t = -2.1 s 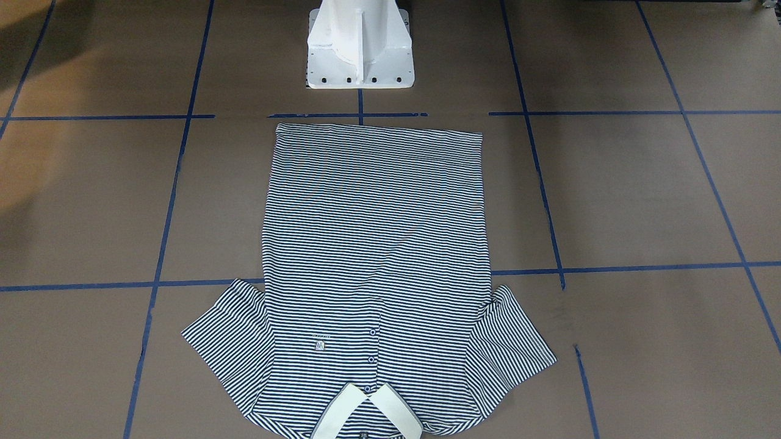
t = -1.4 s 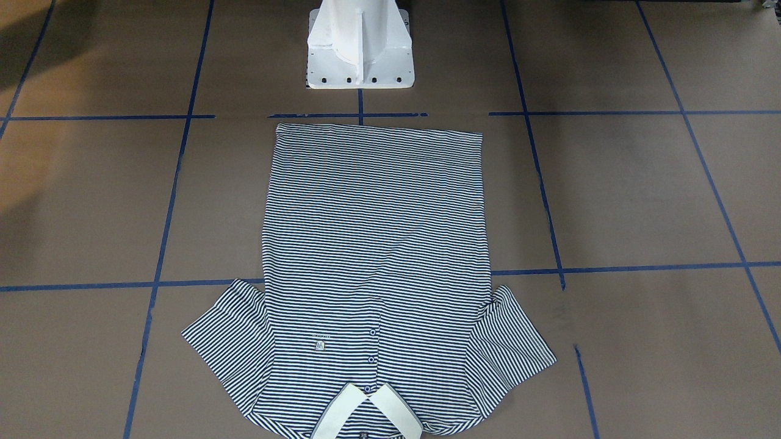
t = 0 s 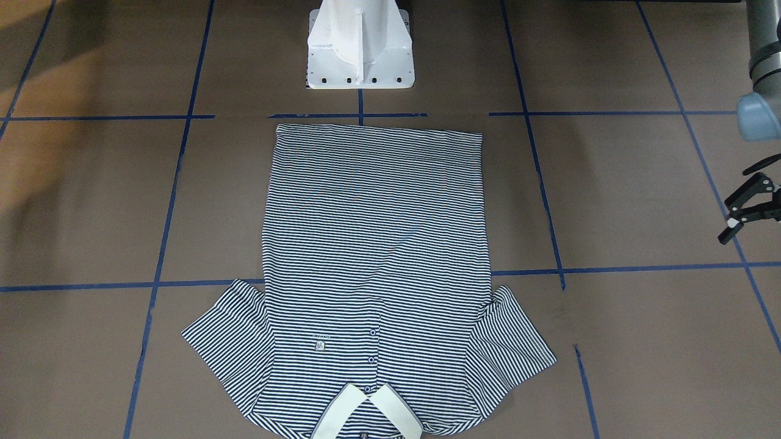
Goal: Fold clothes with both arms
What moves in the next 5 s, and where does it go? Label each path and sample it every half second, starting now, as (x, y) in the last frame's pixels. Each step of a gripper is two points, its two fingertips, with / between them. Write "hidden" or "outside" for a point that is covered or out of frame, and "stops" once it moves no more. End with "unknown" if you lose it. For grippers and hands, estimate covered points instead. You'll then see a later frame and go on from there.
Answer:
robot's left gripper: outside/(725, 242) (726, 283)/(671, 252) stops
robot's right gripper: outside (122, 318)/(72, 320) (191, 340)/(161, 338) (195, 344)/(167, 342) (200, 338)/(172, 336) (201, 337)/(174, 335) (190, 338)/(188, 337) (195, 336)/(195, 336) (257, 321)/(257, 321) (306, 330)/(306, 330) (322, 334)/(321, 333)

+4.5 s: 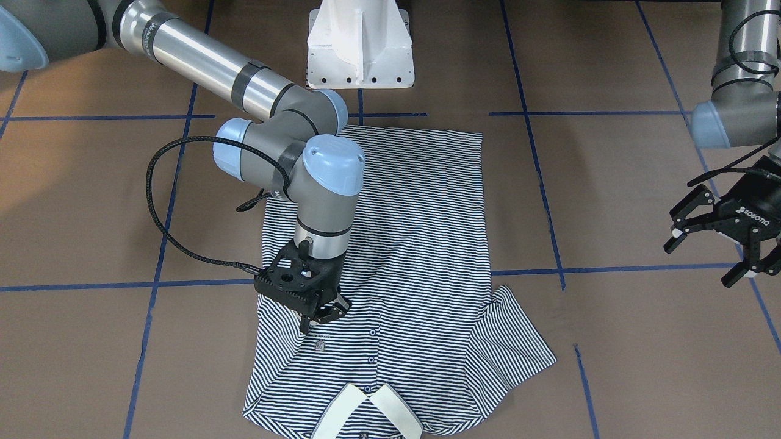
robot's left gripper: (721, 283)/(667, 252) (722, 283)/(667, 252) (721, 284)/(667, 253) (682, 297)/(628, 269) (611, 320)/(567, 307) (596, 356)/(562, 353) (577, 364)/(547, 362) (566, 362)/(538, 360) (568, 363)/(541, 361) (564, 365)/(538, 363) (559, 364)/(537, 362)
robot's right gripper: (306, 330)/(306, 330) (322, 334)/(321, 333) (340, 339)/(310, 326) (330, 349)/(278, 333) (246, 354)/(188, 348) (209, 343)/(150, 341) (204, 342)/(144, 339) (201, 341)/(142, 338) stops

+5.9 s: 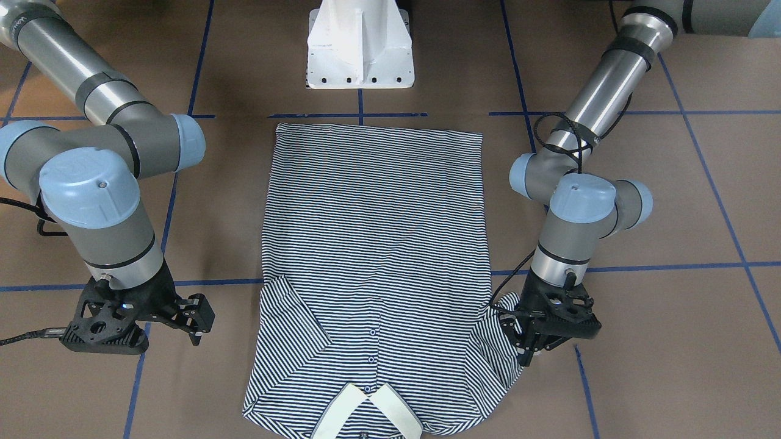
robot's left gripper: (523, 363)/(523, 363) (447, 345)/(446, 345) (418, 340)/(416, 340) (425, 321)/(392, 317) (483, 262)/(437, 249) (531, 197)/(490, 187) (512, 148)/(481, 144) (490, 140)/(473, 139) (485, 143)/(470, 143) stops
robot's right gripper: (196, 340)/(138, 337) (196, 340)/(137, 337) (196, 340)/(137, 336) (217, 321)/(160, 318) (306, 215)/(258, 217) (330, 124)/(292, 125) (315, 114)/(279, 113) (314, 113)/(277, 111) (311, 114)/(274, 112) stops

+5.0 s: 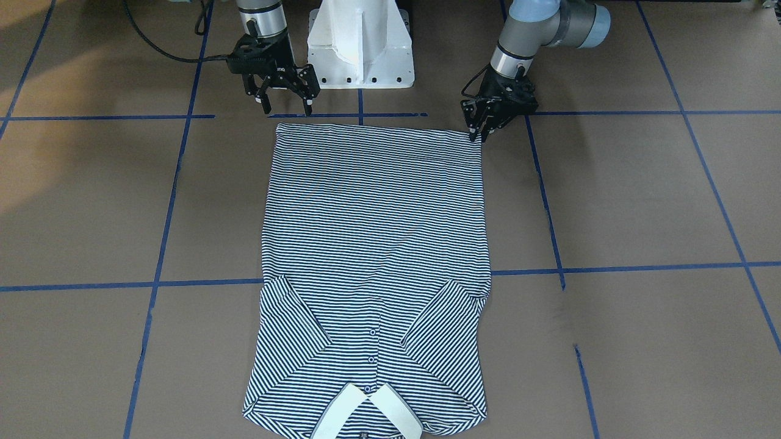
striped polo shirt: (372, 285) (372, 285) (372, 285) (372, 285) (372, 285) (371, 277) (369, 269) (368, 215) (368, 216) (368, 237) (369, 254)
robot's left gripper: (480, 141)/(470, 141) (475, 140)/(474, 140) (471, 139)/(471, 139) (467, 138)/(466, 138) (466, 138)/(465, 138) (466, 138)/(466, 138) (465, 126)/(465, 125) (467, 48)/(467, 48) (456, 45)/(455, 45) (471, 117)/(470, 117) (499, 196)/(498, 196)
robot's right gripper: (309, 115)/(271, 114) (307, 117)/(271, 115) (301, 127)/(272, 123) (295, 133)/(271, 129) (295, 132)/(273, 128) (284, 131)/(283, 131) (281, 118)/(280, 118) (262, 50)/(261, 50) (258, 44)/(257, 44) (244, 105)/(243, 105) (240, 191)/(239, 190)

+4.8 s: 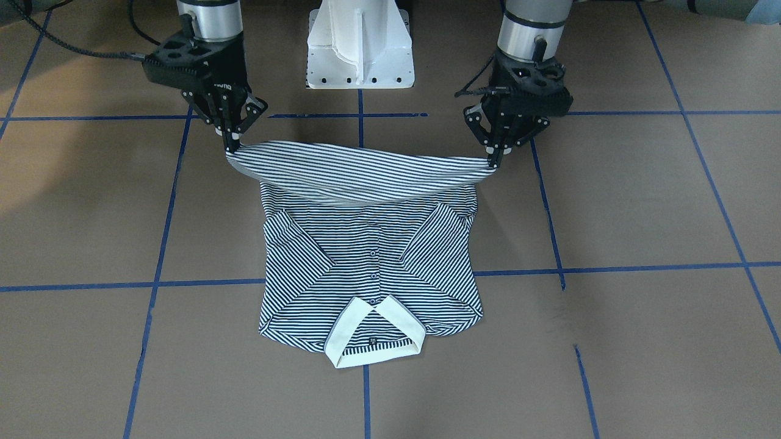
striped polo shirt: (369, 250) (370, 260) (372, 271) (371, 272) (370, 272) (370, 272) (370, 272) (370, 272) (370, 272) (384, 277) (407, 286)
robot's left gripper: (493, 164)/(492, 164) (499, 249)/(498, 249) (502, 304)/(501, 304) (507, 308)/(502, 307) (527, 277)/(484, 269) (515, 227)/(474, 216) (503, 206)/(478, 201) (489, 201)/(472, 197) (479, 198)/(467, 196) (470, 194)/(469, 194) (497, 213)/(496, 213)
robot's right gripper: (235, 151)/(234, 151) (249, 253)/(248, 253) (248, 305)/(247, 305) (253, 308)/(244, 305) (272, 296)/(229, 288) (254, 264)/(206, 261) stops

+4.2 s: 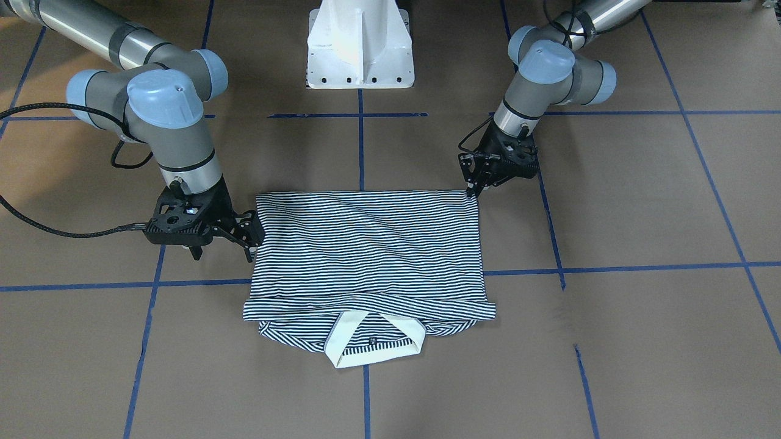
striped polo shirt: (370, 272) (393, 281) (417, 290) (436, 300) (444, 311) (452, 322) (453, 323) (453, 323) (452, 322) (446, 318) (441, 315)
robot's left gripper: (476, 197)/(466, 195) (473, 194)/(472, 194) (529, 244)/(529, 244) (579, 352)/(578, 352) (616, 391)/(596, 389) (645, 382)/(591, 371) (644, 378)/(589, 367) (641, 377)/(585, 365) (639, 377)/(584, 365) (638, 376)/(583, 364) (633, 372)/(578, 360)
robot's right gripper: (251, 259)/(202, 258) (250, 260)/(202, 258) (250, 260)/(202, 258) (250, 261)/(201, 259) (256, 261)/(209, 258) (305, 280)/(275, 271) (353, 285)/(327, 273) (363, 275)/(341, 265) (361, 271)/(340, 262) (350, 267)/(348, 266) (334, 247)/(334, 246)

